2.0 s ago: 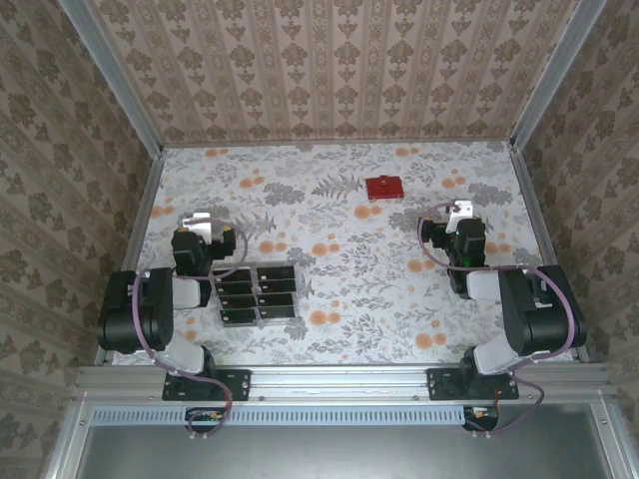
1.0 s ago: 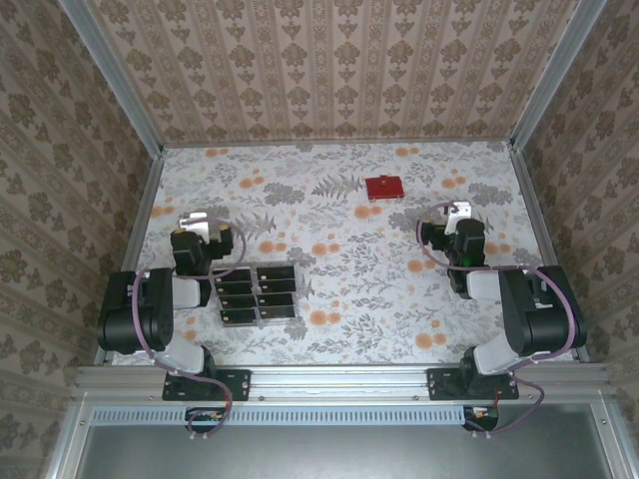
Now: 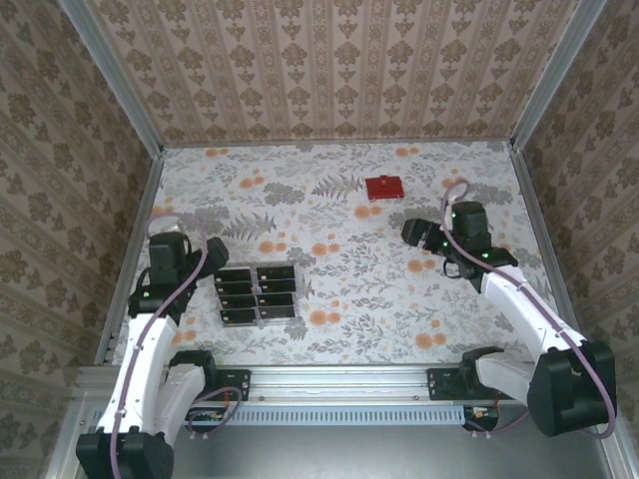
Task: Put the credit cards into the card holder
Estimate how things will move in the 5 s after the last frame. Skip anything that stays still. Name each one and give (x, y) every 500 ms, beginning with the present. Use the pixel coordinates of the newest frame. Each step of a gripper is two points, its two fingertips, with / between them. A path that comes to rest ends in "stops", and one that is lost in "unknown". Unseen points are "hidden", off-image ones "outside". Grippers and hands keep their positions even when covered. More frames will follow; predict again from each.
clear rack with black cards: (257, 293) (258, 293) (283, 290) (296, 290) (301, 282) (321, 263) (349, 246) (382, 240) (394, 241) stops
robot's left gripper: (184, 264)/(216, 246) (213, 287)/(243, 270) (240, 281)/(270, 267) (254, 279)/(284, 268) (257, 276)/(288, 265) (280, 261)/(311, 253) (311, 243)/(343, 238) (347, 236)/(378, 234) (347, 234)/(377, 231) (313, 212)/(343, 207) (291, 194)/(322, 189)
robot's right gripper: (407, 227)/(436, 235) (365, 273)/(394, 274) (347, 300)/(377, 297) (333, 300)/(363, 294) (337, 288)/(368, 284) (359, 265)/(391, 265) (386, 251)/(417, 257) (420, 246)/(450, 259) (425, 250)/(454, 265) (411, 202)/(440, 216) (406, 160)/(426, 175)

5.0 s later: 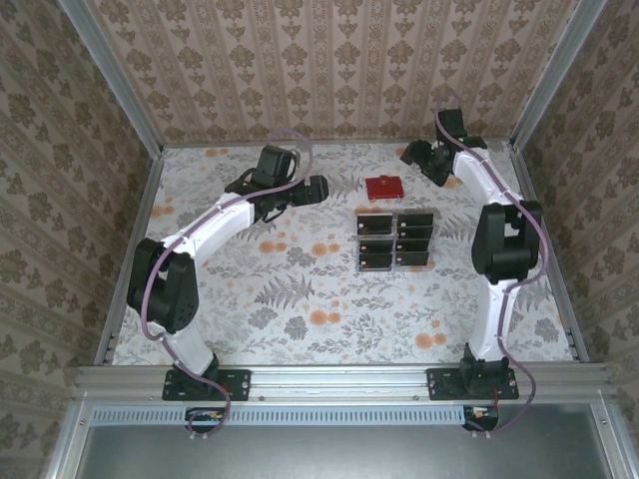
red card holder wallet: (384, 188) (384, 188) (377, 188) (365, 190) (365, 190) (360, 193) (345, 202) (341, 205) (341, 205) (325, 228) (308, 252)
robot's left gripper: (291, 194)/(322, 189) (290, 196)/(322, 191) (290, 200)/(321, 195) (291, 204)/(322, 199) (299, 203)/(329, 199) (298, 203)/(328, 199) (296, 203)/(326, 200) (299, 188)/(329, 189) (307, 198)/(336, 208) (290, 219)/(320, 229) (258, 261)/(291, 267)
robot's right gripper: (406, 161)/(426, 175) (397, 174)/(412, 187) (386, 180)/(392, 185) (380, 180)/(380, 180) (364, 177)/(373, 184) (368, 170)/(377, 177) (343, 182)/(350, 186) (347, 159)/(361, 167) (376, 155)/(392, 165) (369, 184)/(387, 192) (334, 219)/(354, 222)

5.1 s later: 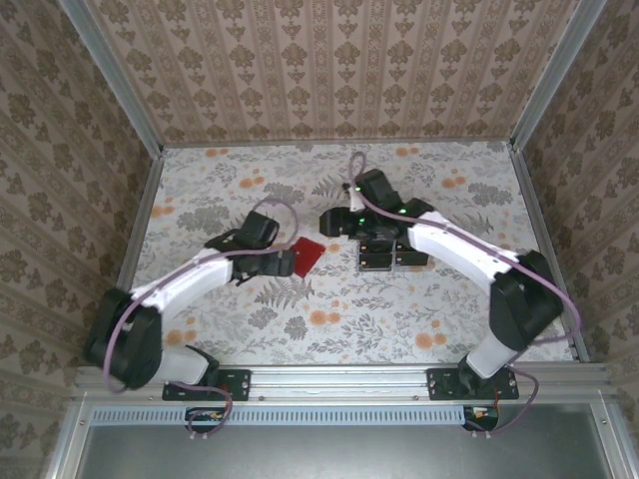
red card holder wallet: (305, 256) (305, 256) (303, 259) (302, 261) (302, 262) (300, 268) (295, 277) (292, 281) (292, 281) (292, 281) (295, 277)
robot's left gripper: (252, 260)/(286, 263) (249, 268)/(282, 261) (247, 264)/(279, 255) (234, 256)/(265, 243) (225, 250)/(253, 235) (225, 250)/(254, 235) (227, 252)/(256, 237) (218, 250)/(246, 233) (214, 248)/(241, 230) stops
robot's right gripper: (322, 227)/(343, 228) (297, 237)/(318, 234) (307, 250)/(325, 247) (292, 295)/(310, 290) (294, 250)/(313, 238) (300, 264)/(320, 255) (290, 300)/(309, 290) (294, 273)/(311, 268) (289, 276)/(305, 271) (292, 278)/(305, 274) (298, 273)/(298, 273)

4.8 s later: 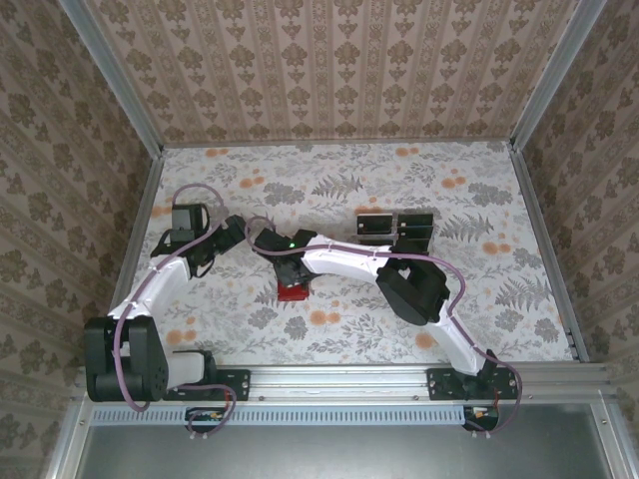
red card holder wallet: (293, 281) (299, 271) (304, 265) (306, 266) (313, 266) (316, 266) (313, 267) (313, 271) (321, 282) (325, 284) (326, 284)
robot's left gripper: (216, 247)/(242, 228) (225, 251)/(251, 234) (259, 256)/(283, 240) (279, 256)/(296, 243) (294, 248)/(296, 246) (289, 252)/(306, 238) (303, 248)/(307, 244) (306, 249)/(306, 249) (288, 264)/(304, 254) (292, 267)/(313, 262) (291, 268)/(314, 263)
robot's right gripper: (297, 276)/(301, 274) (307, 270)/(307, 270) (309, 254)/(309, 254) (311, 256)/(311, 256) (321, 258)/(321, 258) (322, 257)/(322, 257) (318, 254)/(318, 254) (336, 258)/(336, 258) (333, 268)/(333, 268) stops

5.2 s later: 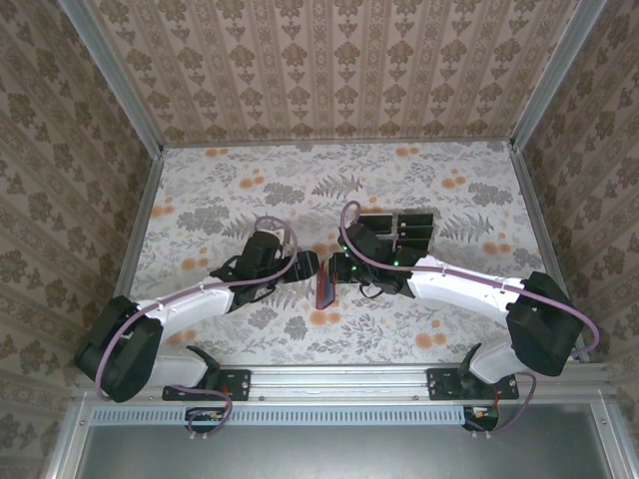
red card holder wallet: (326, 284) (324, 285) (322, 289) (321, 295) (316, 297) stops
robot's left gripper: (293, 265)/(316, 261) (299, 263)/(322, 259) (297, 266)/(320, 263) (282, 279)/(305, 276) (266, 286)/(291, 283) (265, 286)/(291, 284) (269, 274)/(297, 273) (262, 285)/(290, 284) stops
robot's right gripper: (332, 266)/(332, 266) (332, 266)/(332, 266) (337, 267)/(337, 267) (358, 286)/(358, 286) (362, 290)/(362, 290) (360, 290)/(363, 290) (342, 270)/(358, 272) (327, 284)/(343, 284) (323, 286)/(338, 287) (319, 288)/(335, 288) (311, 287)/(326, 288)

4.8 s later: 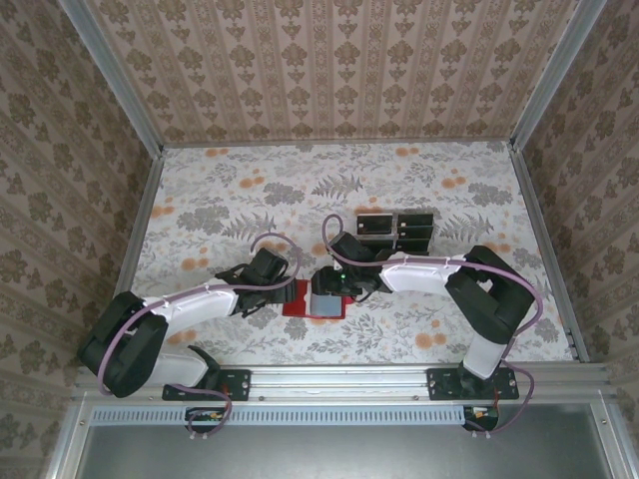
robot's left gripper: (262, 288)/(289, 287) (261, 284)/(289, 283) (260, 285)/(287, 283) (266, 293)/(291, 290) (277, 285)/(292, 284) (275, 271)/(289, 270) (262, 281)/(283, 277) (274, 295)/(294, 292) (283, 290)/(289, 289) (284, 274)/(286, 274) (265, 271)/(292, 267)
robot's right gripper: (315, 288)/(330, 289) (308, 286)/(322, 287) (304, 284)/(318, 287) (311, 281)/(326, 282) (318, 281)/(332, 280) (319, 283)/(332, 282) (324, 271)/(339, 269) (333, 281)/(347, 279) (344, 285)/(347, 285) (340, 281)/(354, 280) (324, 277)/(340, 276)

